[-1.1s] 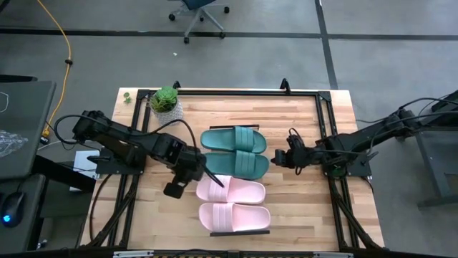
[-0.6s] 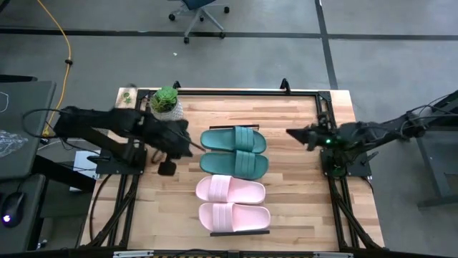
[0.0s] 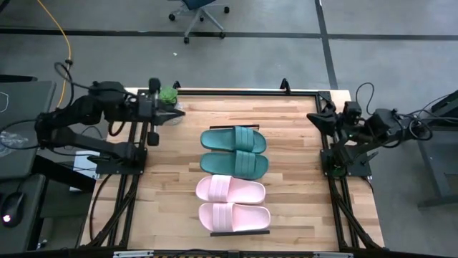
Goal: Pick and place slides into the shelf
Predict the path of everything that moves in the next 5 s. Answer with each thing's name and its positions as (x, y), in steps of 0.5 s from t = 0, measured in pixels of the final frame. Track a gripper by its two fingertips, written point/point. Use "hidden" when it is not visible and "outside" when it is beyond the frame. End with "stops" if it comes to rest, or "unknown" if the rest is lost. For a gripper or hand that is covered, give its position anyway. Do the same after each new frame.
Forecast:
robot's left gripper: (187, 113)/(187, 113) (170, 118)/(170, 118) (168, 125)/(168, 125) (171, 129)/(171, 129) (175, 131)/(175, 131) (180, 138)/(180, 138) stops
robot's right gripper: (307, 116)/(307, 116) (308, 113)/(308, 113) (313, 108)/(313, 108) (317, 105)/(317, 105) (317, 105)/(317, 105) (356, 101)/(356, 101) (333, 124)/(333, 124) (319, 137)/(319, 137) (294, 139)/(294, 139) (287, 146)/(287, 146) (287, 146)/(287, 146)

